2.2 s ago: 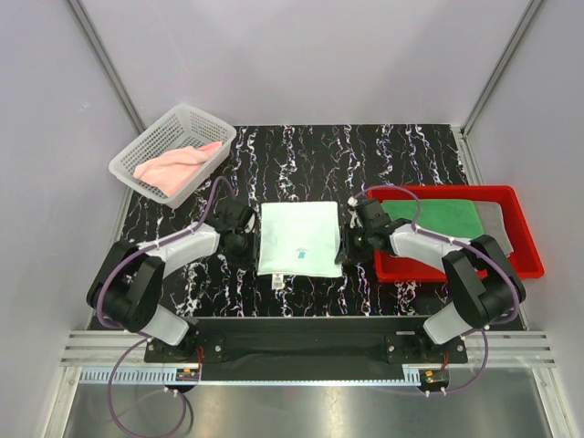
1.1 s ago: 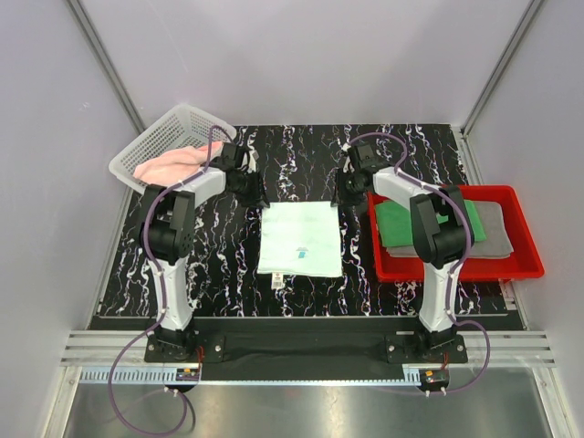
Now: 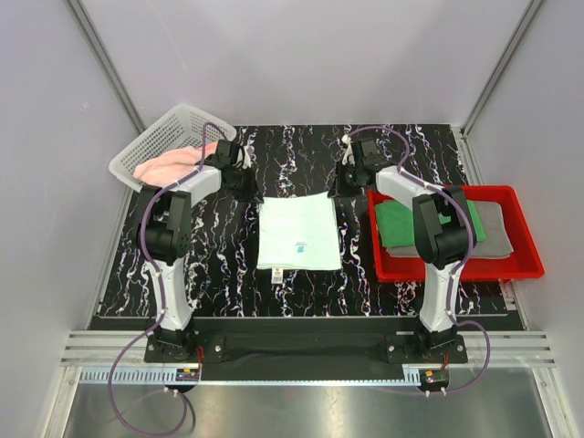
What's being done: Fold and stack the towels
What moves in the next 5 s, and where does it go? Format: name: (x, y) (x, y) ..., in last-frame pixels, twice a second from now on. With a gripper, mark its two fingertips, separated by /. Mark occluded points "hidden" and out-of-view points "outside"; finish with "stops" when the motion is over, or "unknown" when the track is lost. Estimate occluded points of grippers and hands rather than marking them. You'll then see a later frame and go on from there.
pale mint towel: (298, 233) (299, 212) (303, 175) (298, 228) (293, 230) stops
robot's left gripper: (262, 200)/(262, 200) (256, 182)/(256, 182) (258, 167)/(258, 167) (251, 190)/(251, 190) (255, 191)/(261, 190) (249, 206)/(257, 205) (261, 252)/(266, 251) (271, 245)/(276, 244) (274, 266)/(278, 266) (270, 200)/(274, 199) (253, 191)/(263, 192)
robot's right gripper: (330, 196)/(330, 196) (336, 174)/(336, 174) (347, 156)/(347, 156) (342, 188)/(342, 188) (321, 189)/(326, 188) (327, 194)/(335, 194) (332, 245)/(332, 245) (331, 239)/(331, 239) (332, 255)/(332, 255) (326, 206)/(334, 205) (325, 195)/(336, 190)

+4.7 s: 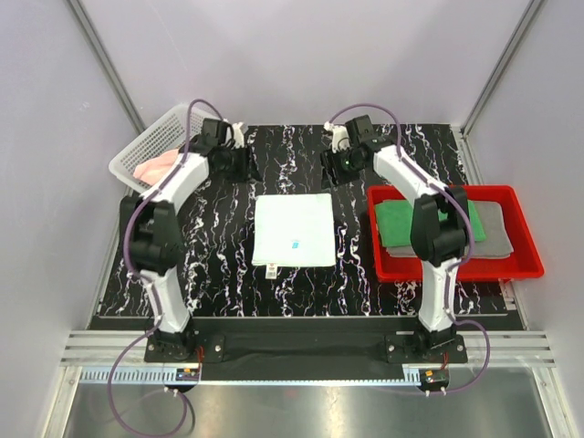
pale mint towel: (294, 231) (294, 231) (295, 229) (296, 228) (296, 228) (296, 228) (297, 221) (298, 216) (299, 225) (300, 231) (300, 235)
robot's left gripper: (253, 182)/(262, 181) (251, 198)/(261, 200) (249, 194)/(258, 196) (251, 193)/(259, 195) (255, 194)/(261, 196) (261, 198)/(261, 198) (257, 190)/(257, 190) (255, 183)/(255, 183) (259, 210)/(259, 210) (260, 230)/(260, 230) (261, 243)/(261, 243)
robot's right gripper: (322, 189)/(334, 185) (327, 198)/(337, 193) (331, 195)/(331, 195) (331, 195)/(331, 195) (330, 195)/(330, 195) (330, 195)/(330, 195) (332, 186)/(332, 186) (334, 179)/(334, 179) (342, 199)/(342, 199) (340, 220)/(340, 220) (342, 229)/(342, 229)

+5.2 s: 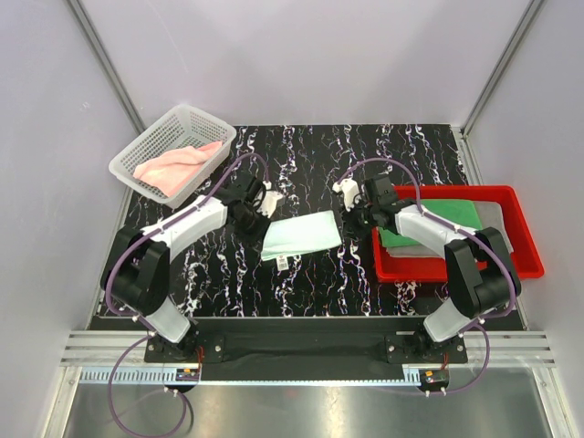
pale mint towel: (301, 235) (300, 235) (300, 236) (301, 236) (300, 236) (296, 237) (306, 240) (326, 239) (371, 217) (397, 213) (404, 212)
robot's left gripper: (260, 249)/(261, 250) (264, 245)/(268, 247) (264, 254)/(271, 255) (266, 236)/(276, 236) (257, 246)/(267, 246) (241, 234)/(252, 233) (214, 211)/(227, 211) (213, 214)/(226, 214) stops
robot's right gripper: (343, 235)/(344, 233) (332, 221)/(334, 219) (332, 235)/(334, 234) (326, 222)/(341, 221) (325, 229)/(340, 228) (329, 234)/(332, 234) (336, 241)/(336, 241) (360, 233)/(360, 233) (408, 208)/(408, 208) (439, 205)/(439, 205) (444, 205)/(444, 205)

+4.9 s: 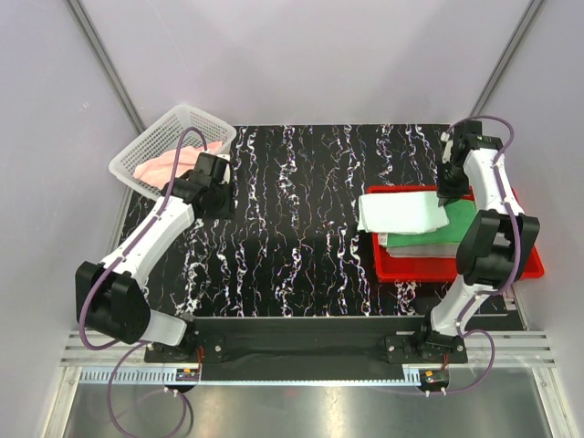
pale mint towel: (402, 212) (415, 213) stops
robot's left gripper: (217, 215)/(230, 215) (217, 211)/(230, 211) (218, 209)/(232, 210) (232, 209)/(245, 209) stops
robot's right gripper: (443, 205)/(443, 205) (450, 203)/(450, 203) (438, 198)/(454, 201) (443, 210)/(458, 226) (438, 207)/(451, 224) (448, 208)/(458, 219) (432, 223)/(441, 238) (431, 218)/(438, 232) (431, 216)/(438, 231) (429, 217)/(436, 232) (446, 209)/(456, 223)

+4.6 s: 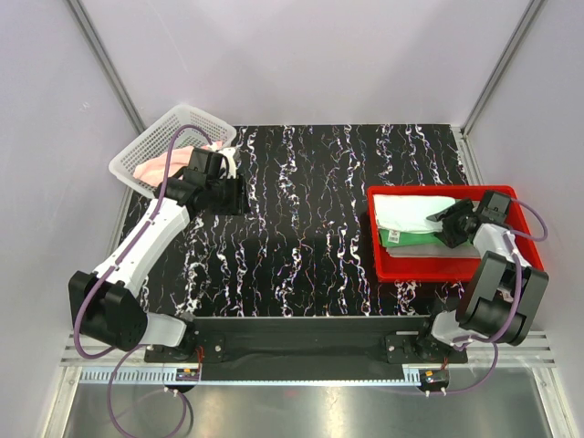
robot's left gripper: (236, 210)/(249, 210) (236, 210)/(249, 210) (235, 210)/(249, 210) (231, 204)/(246, 204) (226, 195)/(241, 194) (225, 194)/(240, 193) (216, 178)/(231, 175) (161, 141)/(177, 135) (170, 168)/(185, 165) (181, 141)/(181, 141) (146, 83)/(160, 80)
robot's right gripper: (429, 218)/(436, 233) (448, 209)/(458, 223) (444, 226)/(445, 227) (420, 197)/(420, 197) (375, 225)/(375, 225) (377, 223)/(377, 223) (379, 229)/(379, 229) (383, 170)/(407, 178) (382, 165)/(407, 173) (382, 161)/(405, 168) (387, 158)/(409, 167)

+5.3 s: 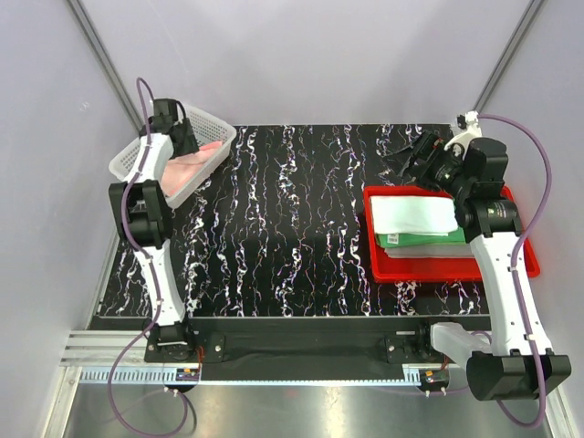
pink towel: (175, 167) (179, 165) (208, 91) (276, 195) (267, 258) (267, 258) (268, 257) (280, 229) (296, 219) (308, 213) (312, 217)
robot's left gripper: (174, 157)/(191, 151) (184, 156)/(184, 156) (184, 79)/(184, 79) (261, 203)/(261, 203) (231, 234)/(247, 231) (240, 252)/(255, 248) (252, 251)/(252, 251) (249, 190)/(257, 189) (253, 235)/(265, 233) (276, 236)/(287, 233) (272, 230)/(285, 230)
robot's right gripper: (385, 159)/(407, 168) (377, 164)/(399, 173) (386, 155)/(410, 164) (373, 169)/(399, 180) (315, 215)/(335, 216) (302, 232)/(314, 232) (308, 236)/(313, 236) (336, 214)/(336, 214) (332, 216)/(332, 216) (329, 199)/(329, 199) (316, 187)/(316, 187)

